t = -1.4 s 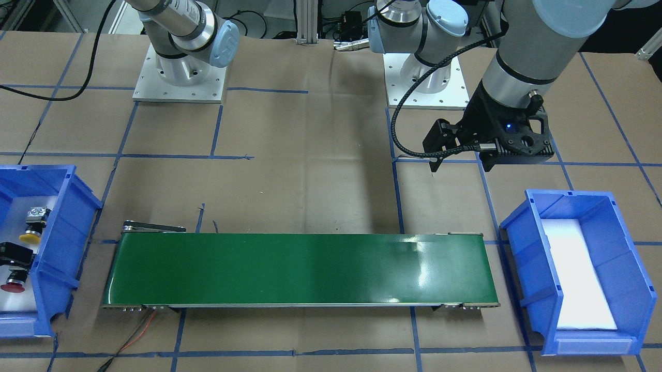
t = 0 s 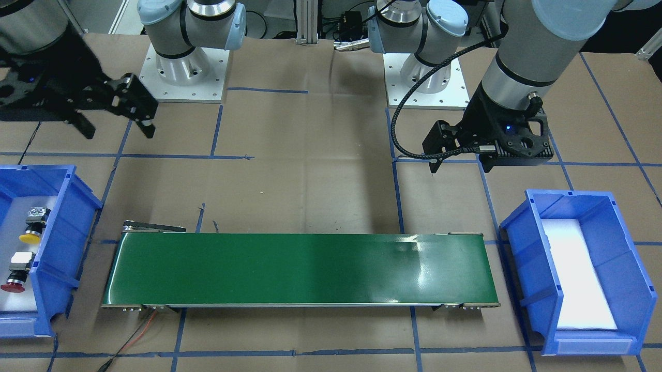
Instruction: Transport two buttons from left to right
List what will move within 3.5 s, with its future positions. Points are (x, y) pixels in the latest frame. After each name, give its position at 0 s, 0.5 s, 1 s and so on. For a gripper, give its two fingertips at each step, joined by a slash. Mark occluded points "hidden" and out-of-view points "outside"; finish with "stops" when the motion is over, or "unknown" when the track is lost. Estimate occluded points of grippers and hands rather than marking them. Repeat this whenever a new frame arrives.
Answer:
robot's right gripper: (147, 137)/(92, 137) (186, 118)/(134, 117) (181, 108)/(128, 107) (180, 116)/(127, 115) (179, 121)/(125, 120) stops

